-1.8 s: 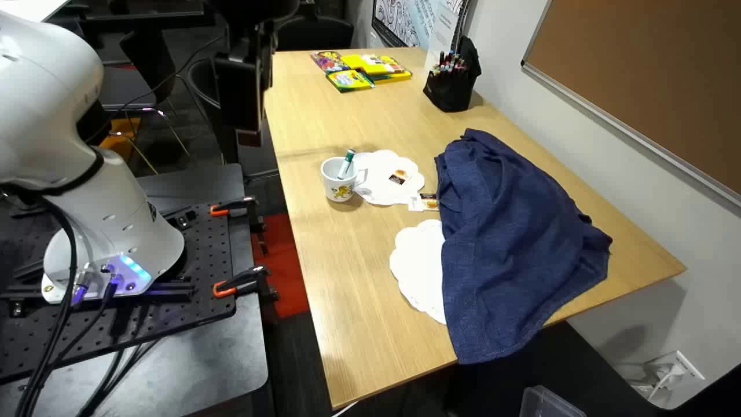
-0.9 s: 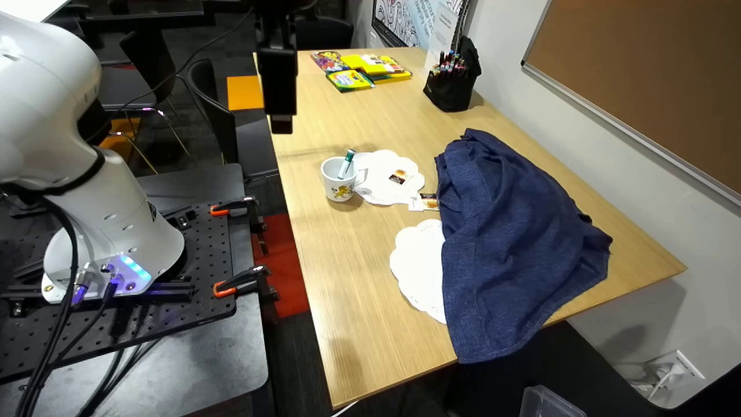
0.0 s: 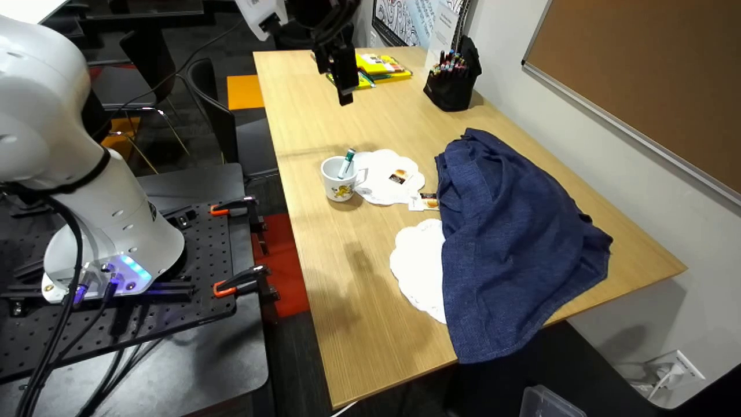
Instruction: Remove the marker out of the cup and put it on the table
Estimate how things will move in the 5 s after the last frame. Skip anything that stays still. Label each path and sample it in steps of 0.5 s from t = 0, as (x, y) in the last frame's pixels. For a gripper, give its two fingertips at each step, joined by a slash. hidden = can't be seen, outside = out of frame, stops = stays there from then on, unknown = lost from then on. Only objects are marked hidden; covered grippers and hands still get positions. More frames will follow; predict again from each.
gripper: (348, 102)/(327, 73) (346, 118)/(325, 95) (334, 127)/(312, 107) (336, 125)/(314, 106) (352, 121)/(327, 107) (340, 141)/(326, 132) (333, 155)/(321, 146) (338, 160)/(328, 153) (341, 164)/(332, 158) (343, 166)/(335, 160) (345, 170)/(337, 163)

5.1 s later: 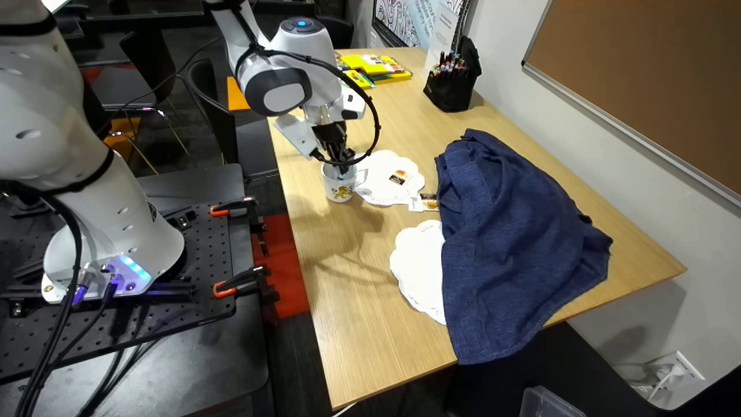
green and white marker: (343, 171) (345, 164) (347, 156) (350, 147) (347, 121) (346, 118) (349, 138) (352, 161) (358, 185) (363, 203) (368, 221)
gripper: (346, 171)/(338, 164) (348, 172)/(343, 168) (349, 169)/(344, 165) (357, 146)/(352, 142) (350, 119)/(345, 115) (350, 115)/(346, 111) (353, 134)/(351, 129) (354, 165)/(353, 159) (359, 190)/(358, 184) (356, 214)/(356, 208) (366, 220)/(368, 214)

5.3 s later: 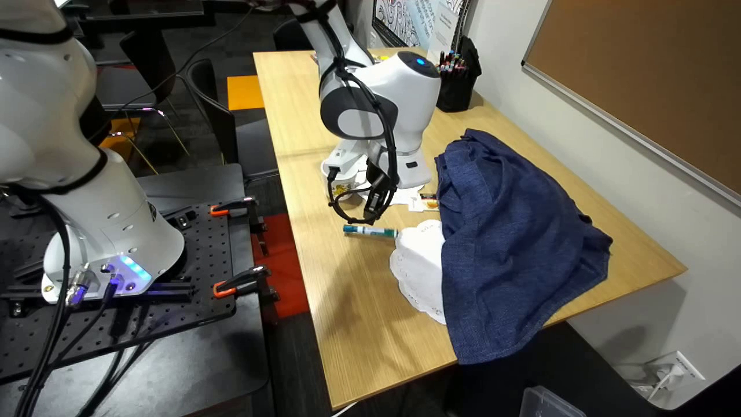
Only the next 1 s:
gripper: (370, 223)/(374, 213) (374, 223)/(383, 198) (376, 195)/(384, 169)

